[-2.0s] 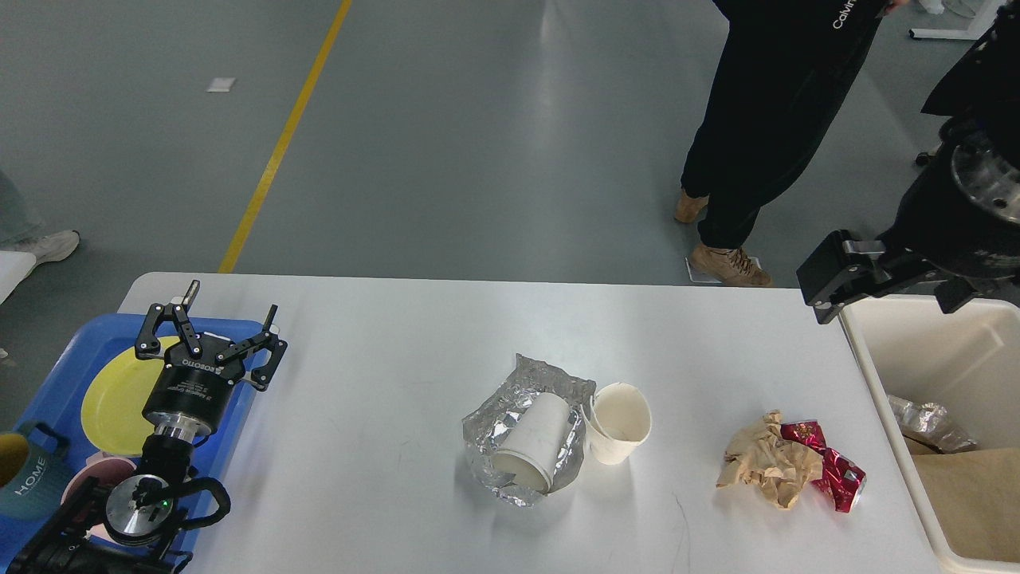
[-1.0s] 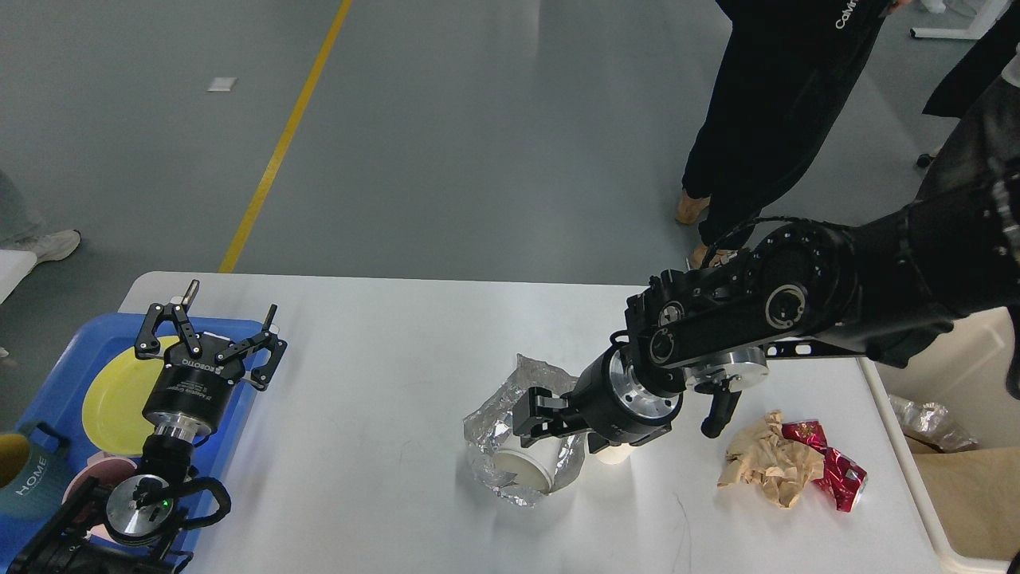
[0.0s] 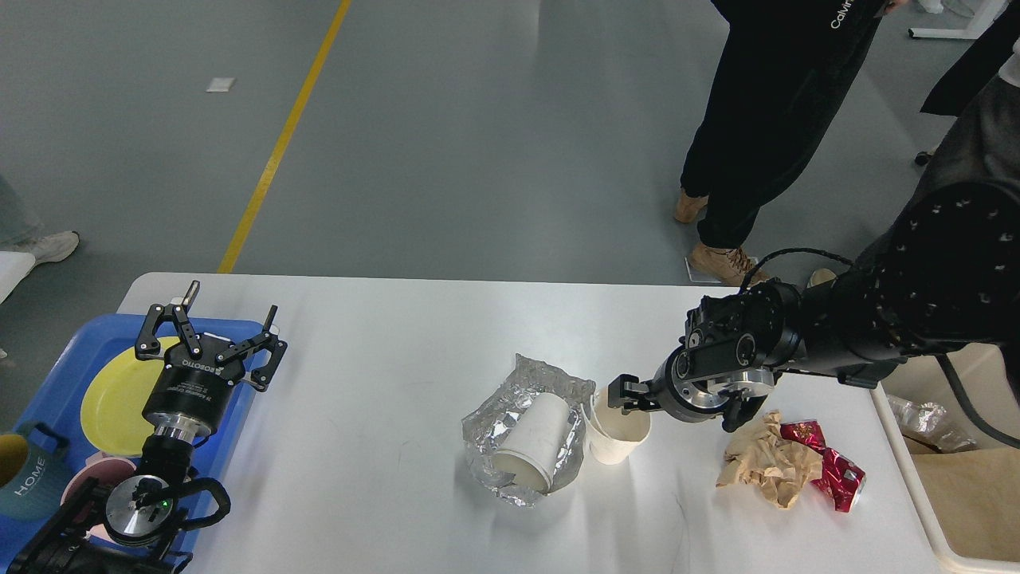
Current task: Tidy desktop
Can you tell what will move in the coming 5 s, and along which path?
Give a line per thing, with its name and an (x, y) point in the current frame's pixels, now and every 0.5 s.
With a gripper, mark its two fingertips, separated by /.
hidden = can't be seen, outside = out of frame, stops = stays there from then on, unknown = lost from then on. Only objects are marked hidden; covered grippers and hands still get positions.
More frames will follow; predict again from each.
white paper cup: (618, 424) (620, 424) (634, 422) (682, 394) (804, 345) (910, 374) (1009, 450) (989, 485) (978, 498) (973, 514) (967, 534)
robot's right gripper: (626, 406)/(690, 413) (652, 434)/(652, 434) (647, 433)/(647, 433) (683, 409)/(683, 409) (825, 351)/(825, 351) (959, 356)/(959, 356) outside (1011, 504)/(1011, 504) (1004, 515)/(1004, 515) (980, 485)/outside (1009, 456)/outside

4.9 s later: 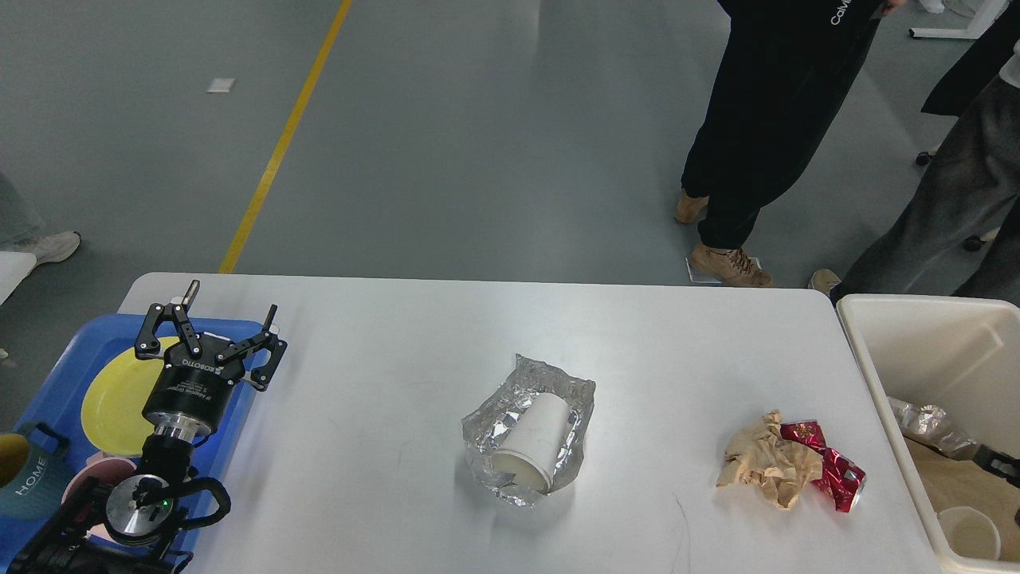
white paper cup: (532, 443) (532, 443) (532, 443) (532, 443) (532, 443) (532, 443) (531, 442) (532, 441) (549, 445) (570, 450) (588, 401)
crumpled aluminium foil sheet: (528, 431) (528, 431) (528, 431) (528, 431) (528, 431) (528, 431) (527, 431) (528, 432) (544, 436) (564, 440) (583, 399)
robot's right gripper: (985, 472)/outside (969, 371)/outside (851, 341)/(949, 328) (770, 348)/(866, 341) (598, 391)/(665, 391) (569, 433)/(626, 441) (564, 437)/(610, 448) (578, 457)/(578, 457) (579, 460)/(579, 460) (608, 459)/(608, 459) (644, 397)/(644, 397)

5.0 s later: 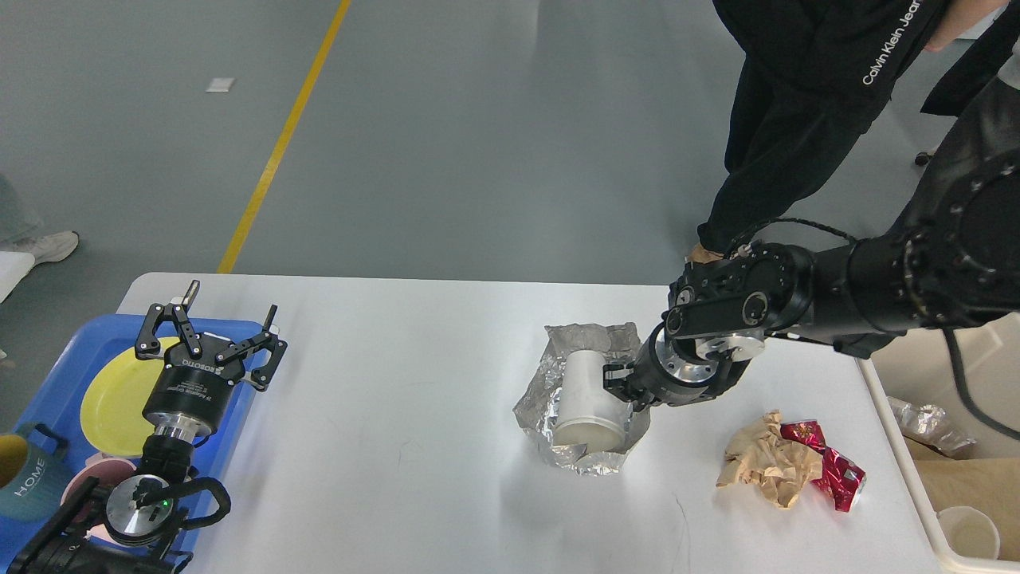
white paper cup: (588, 400) (663, 346) (724, 320) hidden (972, 482) (964, 486) (955, 495) (966, 515) (967, 523) stops
crumpled aluminium foil sheet: (583, 399) (684, 351) (769, 341) (982, 412) (983, 456) (971, 468) (963, 464) (941, 454) (929, 442) hidden hidden
robot's right gripper: (645, 395)/(645, 395) (754, 348)/(754, 348) (850, 352)/(850, 352) outside outside outside (977, 501)/outside (1018, 478)/outside (1007, 398)/outside (851, 337)/(957, 325) (791, 358)/(888, 348)

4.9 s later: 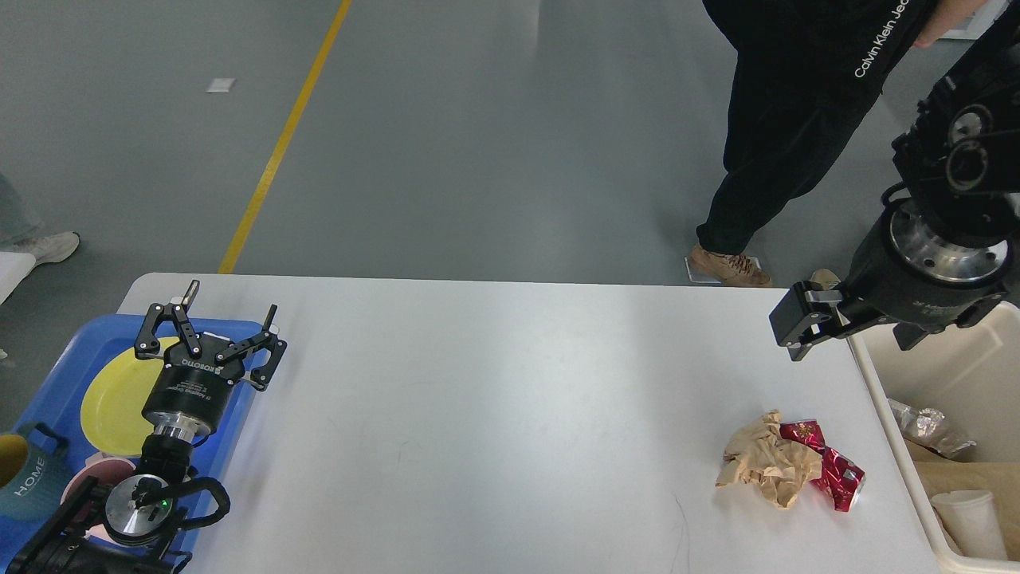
crumpled brown paper: (770, 461) (770, 461) (770, 461) (766, 469) (764, 467) (774, 451) (804, 411) (870, 385) (991, 386) hidden (1002, 521)
robot's right gripper: (790, 350)/(888, 339) (757, 424)/(836, 422) (725, 452)/(792, 463) (743, 470)/(743, 470) (737, 470)/(737, 470) (736, 468)/(736, 468) (765, 406)/(765, 406) (845, 374)/(845, 374) (944, 367)/(944, 367) outside (980, 515)/(980, 515)

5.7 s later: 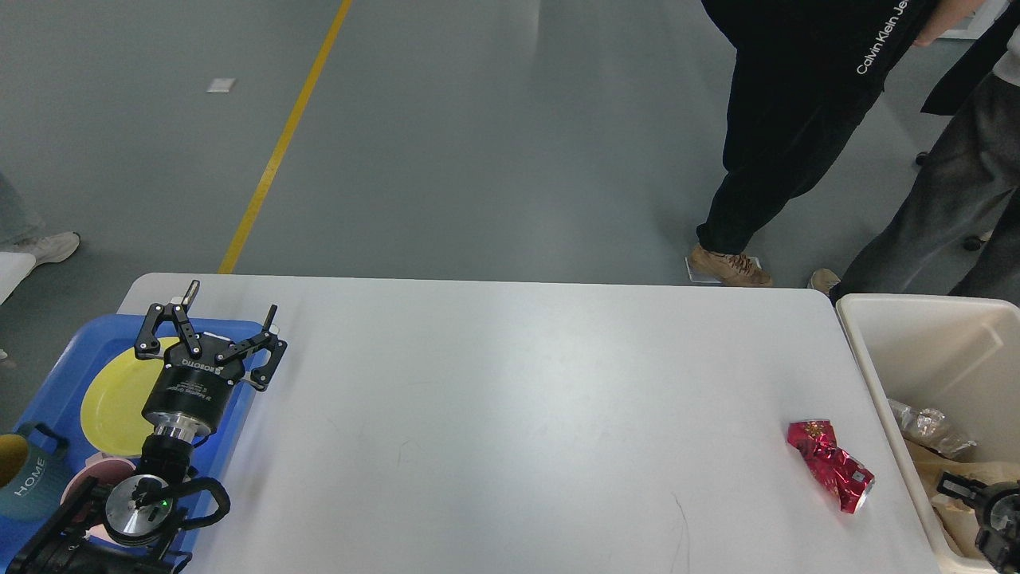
white paper cup: (967, 523) (969, 524) (972, 525) (974, 526) (974, 526) (974, 526) (974, 526) (974, 526) (975, 526) (982, 529) (991, 532)
crumpled brown paper: (972, 523) (961, 512) (961, 498) (961, 486) (961, 486) (961, 486) (961, 486) (961, 486) (961, 486) hidden hidden
robot's right gripper: (955, 478)/outside (956, 472)/outside (965, 398)/outside (875, 356)/(971, 345) (845, 339)/(947, 340) (861, 384)/(944, 384) (823, 453)/(881, 436) (796, 461)/(853, 448) (790, 465)/(845, 452) (811, 459)/(811, 459) (811, 458)/(811, 458)

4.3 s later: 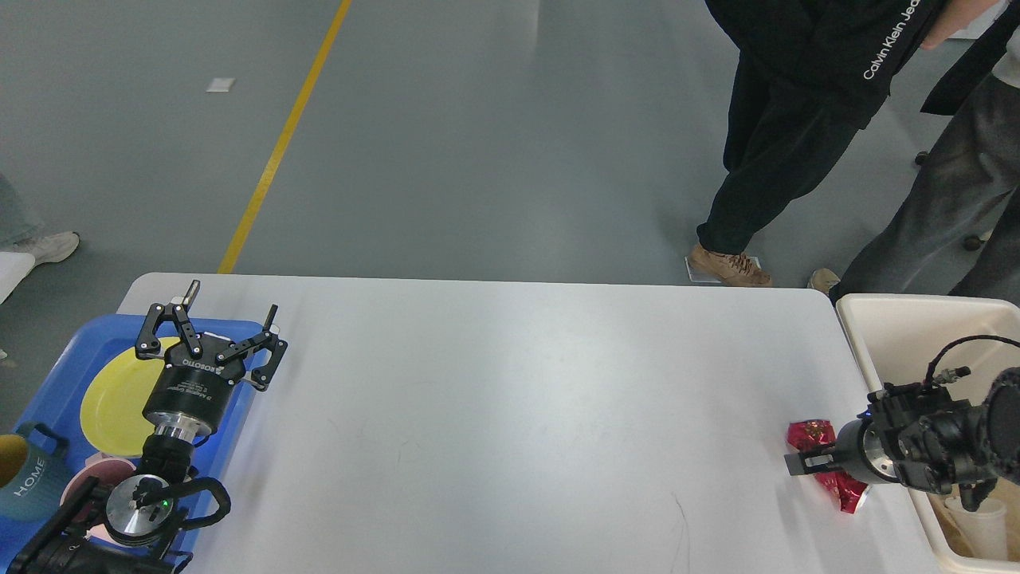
crushed red can: (829, 466) (833, 467) (841, 467) (946, 436) (1013, 428) (1016, 476) (978, 476) (978, 499) (961, 508) (967, 503) (972, 501)
robot's right gripper: (809, 458)/(816, 456) (812, 456)/(812, 456) (817, 458)/(817, 458) (909, 419)/(909, 419) (998, 389)/(998, 389) outside (973, 461)/(973, 461) (982, 484)/(982, 484) (965, 457)/outside (986, 387)/outside (967, 246)/(921, 299)

